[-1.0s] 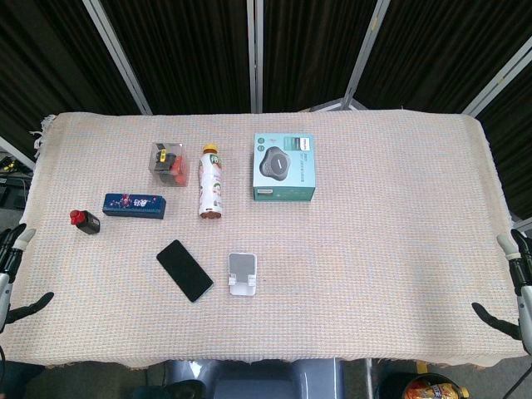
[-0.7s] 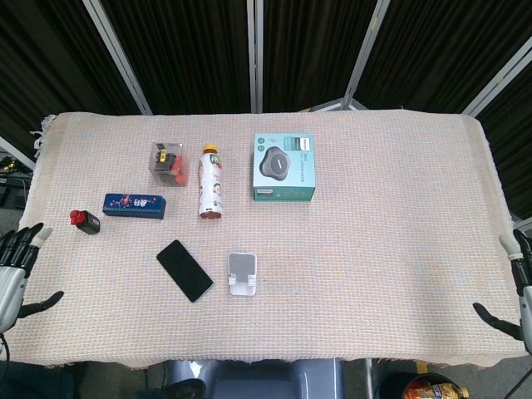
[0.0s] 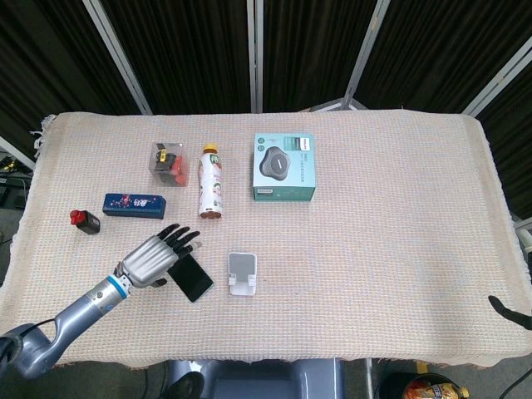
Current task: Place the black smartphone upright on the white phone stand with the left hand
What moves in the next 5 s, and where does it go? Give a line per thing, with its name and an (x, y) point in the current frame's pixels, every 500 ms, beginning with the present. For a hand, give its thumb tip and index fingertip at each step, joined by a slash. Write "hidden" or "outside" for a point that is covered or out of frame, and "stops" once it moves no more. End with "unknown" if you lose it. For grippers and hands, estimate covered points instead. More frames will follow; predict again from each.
black smartphone: (185, 271) (185, 271) (185, 271) (185, 266) (189, 249) (221, 239) (237, 250) (242, 256) stops
left robot hand: (165, 281)/(200, 244) (171, 290)/(205, 262) (176, 290)/(208, 266) (180, 284)/(205, 263) (182, 268)/(209, 249) (209, 254)/(240, 265) (220, 261)/(254, 273) (225, 264)/(258, 280) (223, 261)/(258, 277) (223, 260)/(263, 279) (225, 257)/(273, 273)
right robot hand: (490, 298)/(519, 232) (491, 298)/(521, 232) (490, 297)/(520, 232) (490, 298)/(519, 232) (491, 298)/(522, 233) (494, 298)/(528, 234) (499, 298)/(530, 235) stops

